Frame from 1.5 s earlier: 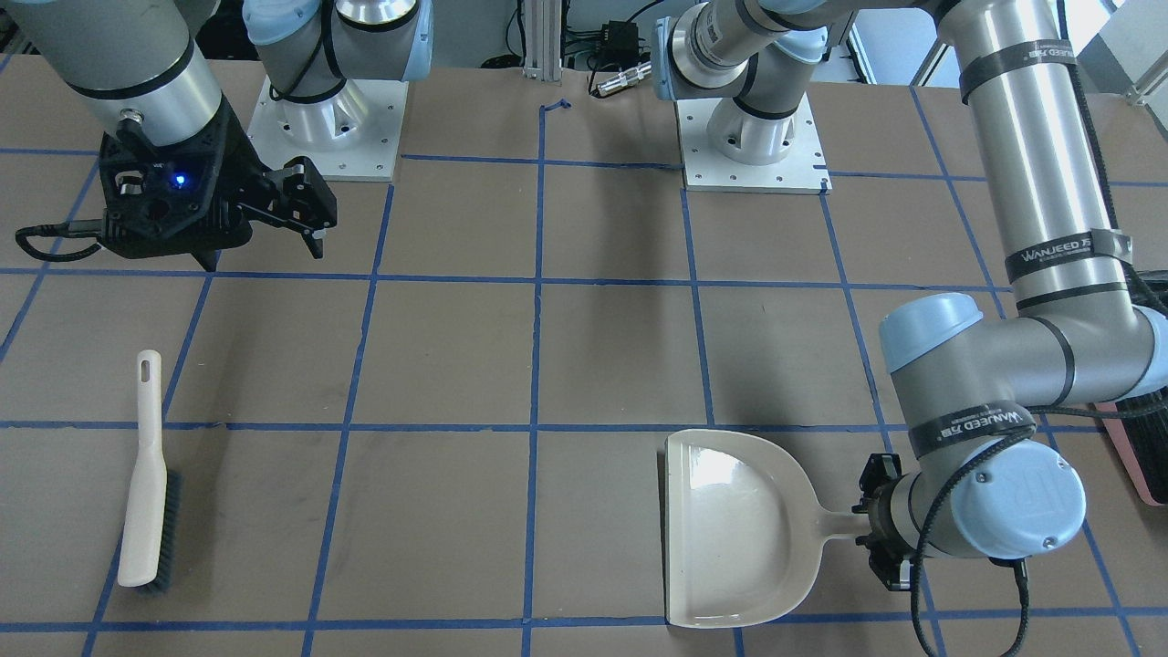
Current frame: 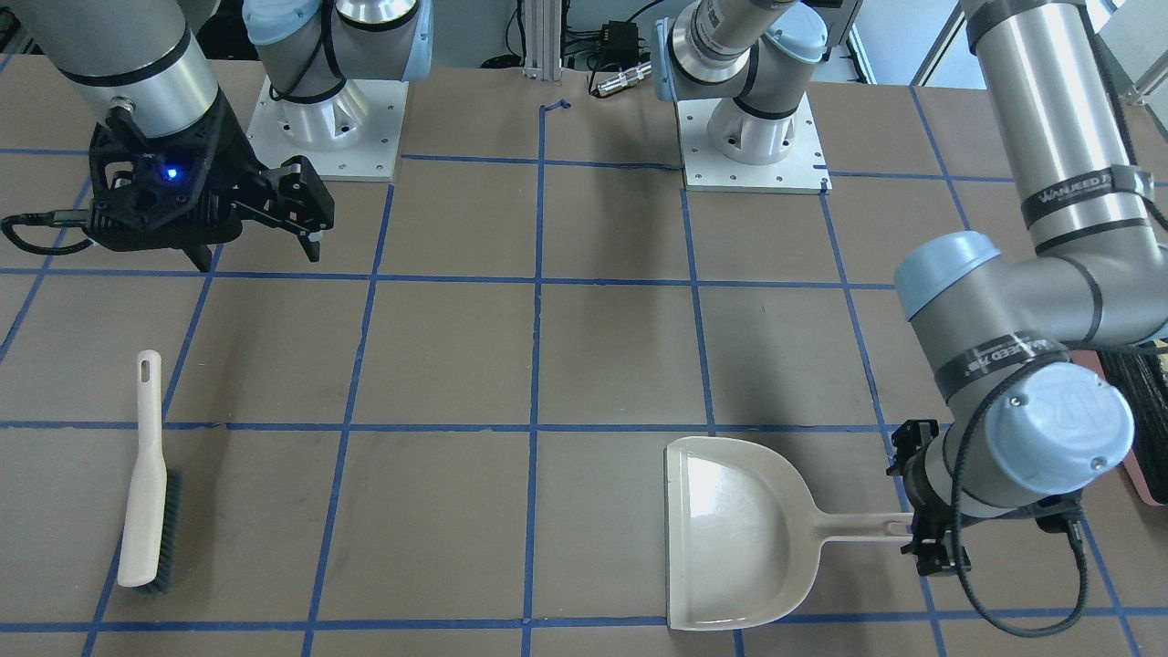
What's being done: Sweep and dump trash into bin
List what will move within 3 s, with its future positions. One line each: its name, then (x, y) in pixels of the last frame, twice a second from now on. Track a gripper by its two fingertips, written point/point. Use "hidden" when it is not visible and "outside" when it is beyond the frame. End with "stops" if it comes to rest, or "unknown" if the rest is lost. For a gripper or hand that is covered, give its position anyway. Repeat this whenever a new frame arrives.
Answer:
robot's left gripper: (895, 477)/(909, 546) (968, 389)/(993, 474) (976, 307)/(997, 396) (942, 275)/(898, 342) (895, 252)/(811, 282) (862, 239)/(772, 257) (801, 246)/(711, 251)
robot's right gripper: (313, 255)/(214, 264) (312, 256)/(213, 264) (308, 257)/(208, 264) (296, 273)/(191, 280) (298, 270)/(193, 277) (292, 264)/(187, 271) (291, 260)/(188, 265)

